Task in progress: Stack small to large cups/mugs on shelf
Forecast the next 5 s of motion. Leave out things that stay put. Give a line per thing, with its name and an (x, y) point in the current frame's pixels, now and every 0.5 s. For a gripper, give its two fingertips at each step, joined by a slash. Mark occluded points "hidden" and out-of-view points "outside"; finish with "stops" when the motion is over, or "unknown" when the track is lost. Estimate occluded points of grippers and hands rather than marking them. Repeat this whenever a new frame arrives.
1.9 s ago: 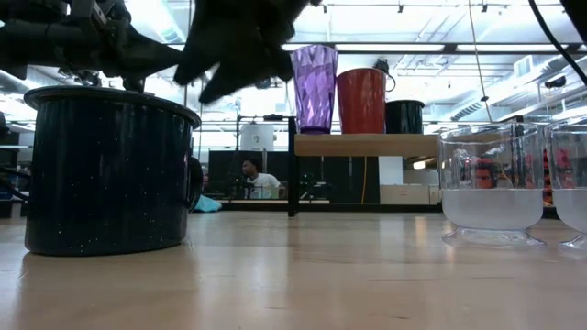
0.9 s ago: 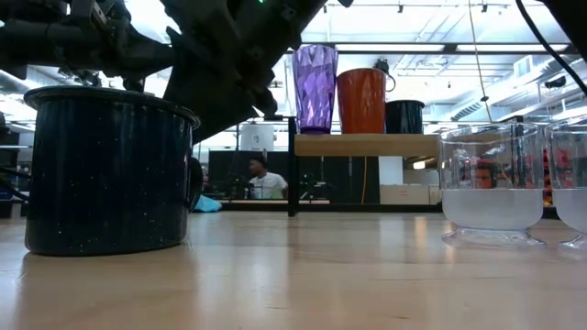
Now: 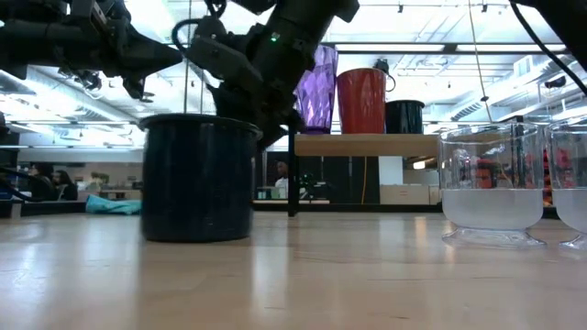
dark speckled enamel mug: (199, 178) (249, 182) (286, 182) (286, 182) (286, 182) (286, 182) (298, 183) (323, 184) (341, 184) (359, 185) (378, 186)
robot's right gripper: (216, 165)/(232, 168) (269, 166)/(286, 168) (311, 169)/(329, 168) (274, 125)/(295, 133) (268, 140)/(289, 146) (285, 171)/(304, 174) (319, 182)/(336, 181) (350, 183)/(366, 179) (363, 183)/(376, 178) (365, 177)/(381, 176) (407, 166)/(425, 166)

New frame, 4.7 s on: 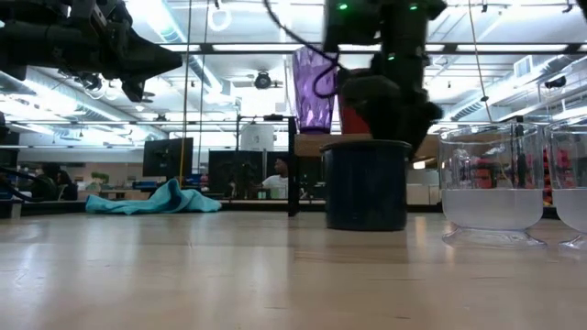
dark speckled enamel mug: (366, 185) (386, 186) (407, 186) (423, 187) (423, 187) (423, 187) (423, 187) (429, 187) (443, 160) (455, 99) (447, 81)
robot's right gripper: (384, 170)/(401, 170) (418, 171)/(435, 169) (434, 164)/(451, 160) (389, 116)/(405, 125) (394, 131)/(410, 135) (399, 150)/(413, 149) (413, 178)/(425, 177) (416, 181)/(421, 180) (440, 148)/(441, 148) (439, 85)/(440, 86) (425, 59)/(426, 59)

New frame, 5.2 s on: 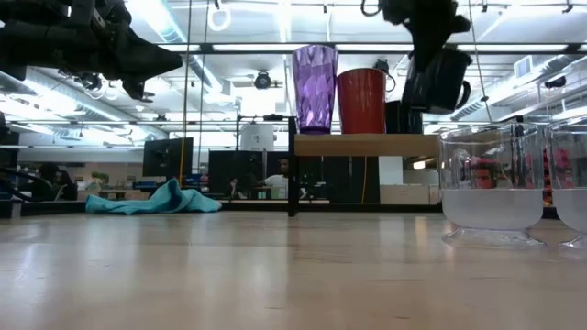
dark speckled enamel mug: (437, 81) (431, 93) (425, 104) (422, 104) (420, 104) (422, 106) stops
robot's right gripper: (422, 72)/(423, 72) (417, 92)/(418, 92) (409, 96)/(410, 97) (405, 96)/(407, 97) (403, 96)/(404, 97) (403, 96)/(404, 96) (406, 103)/(408, 103) (403, 103)/(406, 103) (401, 101)/(406, 101) (399, 93)/(405, 94) (397, 89)/(404, 90)

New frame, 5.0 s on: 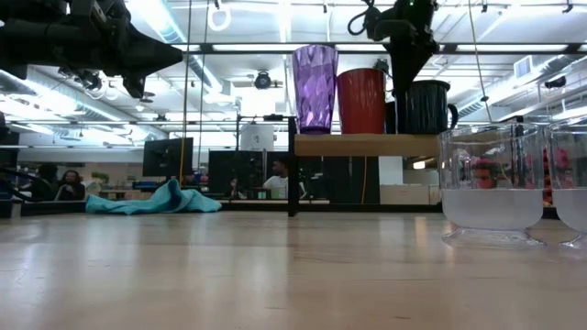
robot's right gripper: (397, 89)/(404, 90) (397, 69)/(405, 72) (433, 58)/(439, 64) (446, 94)/(454, 94) (436, 96)/(445, 96) (433, 96)/(442, 96) (434, 85)/(442, 87) (425, 70)/(432, 77) (451, 78)/(456, 91) (531, 50)/(534, 71) (475, 89)/(465, 106)

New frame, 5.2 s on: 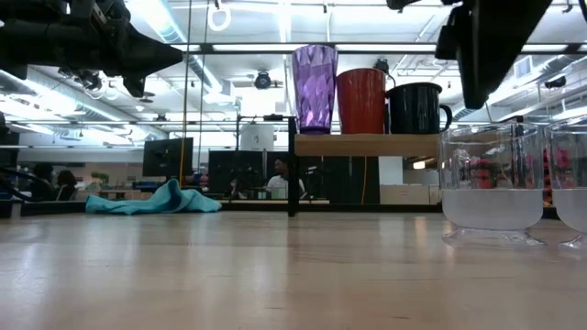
clear footed glass: (493, 184) (493, 184) (487, 185) (472, 185) (471, 123) (446, 62) (434, 43) (441, 34) (444, 58) (455, 83) (459, 100)
robot's right gripper: (486, 94)/(475, 109) (513, 120)/(494, 129) (519, 168)/(499, 168) (482, 169)/(482, 169) (473, 105)/(473, 105) (439, 51)/(439, 51) (425, 28)/(425, 28) (429, 18)/(430, 19) (436, 60)/(436, 60) (447, 84)/(448, 84) (448, 95)/(448, 95)

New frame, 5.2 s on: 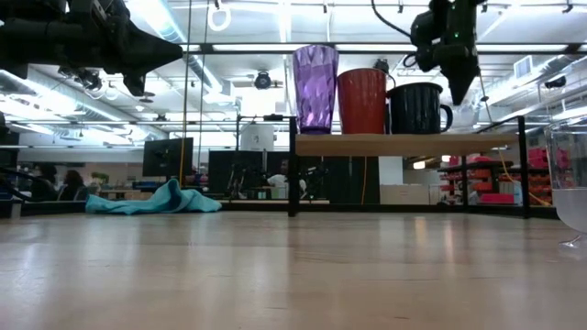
clear footed glass: (581, 184) (581, 184) (581, 184) (581, 184) (581, 184) (581, 184) (581, 184) (581, 184) (580, 184) (575, 170) (559, 112)
robot's right gripper: (456, 105)/(456, 105) (448, 109)/(448, 109) (445, 119)/(446, 119) (443, 112)/(445, 113) (432, 71)/(434, 75) (435, 23)/(430, 37) outside/(549, 42) outside outside outside (566, 62)/(565, 63)

